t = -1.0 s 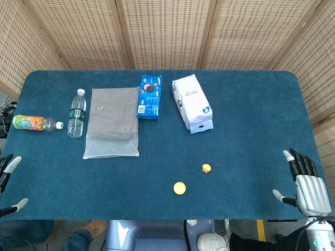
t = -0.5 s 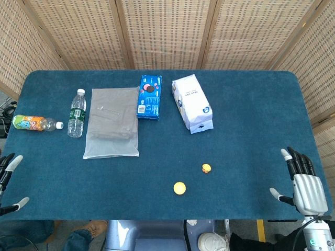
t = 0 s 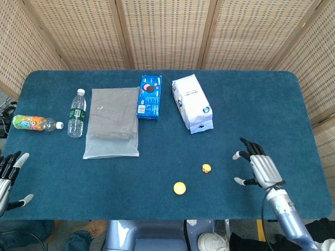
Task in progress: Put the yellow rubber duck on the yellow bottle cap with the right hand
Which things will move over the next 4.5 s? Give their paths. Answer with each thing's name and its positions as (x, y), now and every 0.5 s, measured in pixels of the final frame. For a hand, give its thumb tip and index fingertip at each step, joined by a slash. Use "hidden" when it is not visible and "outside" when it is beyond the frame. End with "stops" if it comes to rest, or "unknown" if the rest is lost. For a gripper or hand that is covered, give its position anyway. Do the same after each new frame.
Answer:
yellow rubber duck: (206, 168) (206, 168) (206, 168) (206, 168) (202, 170) (191, 176) (179, 185) stops
left robot hand: (32, 196)/(28, 154) (36, 193)/(33, 153) stops
right robot hand: (235, 179)/(233, 158) (213, 172)/(212, 158) (208, 174)/(208, 163) (208, 174)/(208, 163) (203, 175)/(204, 166) (193, 180)/(194, 171) (184, 189)/(181, 180) (181, 192)/(178, 181) (185, 192)/(175, 171) (194, 184)/(179, 154)

